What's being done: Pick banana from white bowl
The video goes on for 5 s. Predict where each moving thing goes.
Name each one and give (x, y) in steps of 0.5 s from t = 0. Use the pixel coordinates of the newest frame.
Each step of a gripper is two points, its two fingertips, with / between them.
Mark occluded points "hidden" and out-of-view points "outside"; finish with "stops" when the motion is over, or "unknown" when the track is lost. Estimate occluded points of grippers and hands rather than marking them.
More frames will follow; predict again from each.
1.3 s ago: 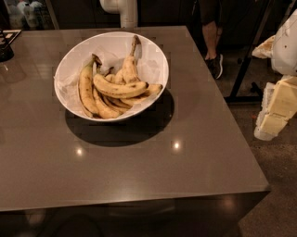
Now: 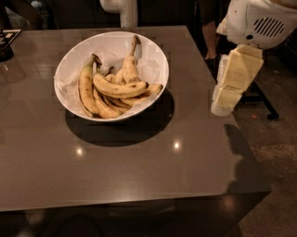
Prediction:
robot gripper: (220, 113)/(218, 32) (212, 112)/(211, 31) (186, 112)/(188, 31) (173, 109)/(175, 31) (158, 107)/(160, 31) (142, 104)/(145, 31) (127, 101)/(130, 31) (118, 106)/(122, 37) (113, 106)/(116, 42) (110, 100)/(113, 45) (107, 99)/(111, 49)

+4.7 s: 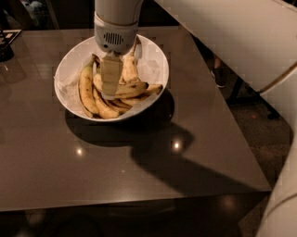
curved yellow banana: (117, 89) (117, 89) (117, 89) (117, 89) (117, 87) (118, 85) (118, 83) (121, 76) (122, 72) (125, 74) (129, 81)
spotted yellow banana: (87, 87) (87, 87) (87, 87) (87, 87) (86, 87) (86, 87) (85, 87) (85, 87) (80, 88) stops
robot gripper: (109, 98)/(112, 46) (106, 99)/(110, 50) (104, 102)/(108, 57) (108, 108)/(112, 65) (112, 106)/(114, 70) (114, 100)/(116, 75) (117, 94)/(118, 80) (121, 89)/(120, 73) (126, 87)/(124, 69) (132, 89)/(129, 69) (140, 98)/(135, 74)

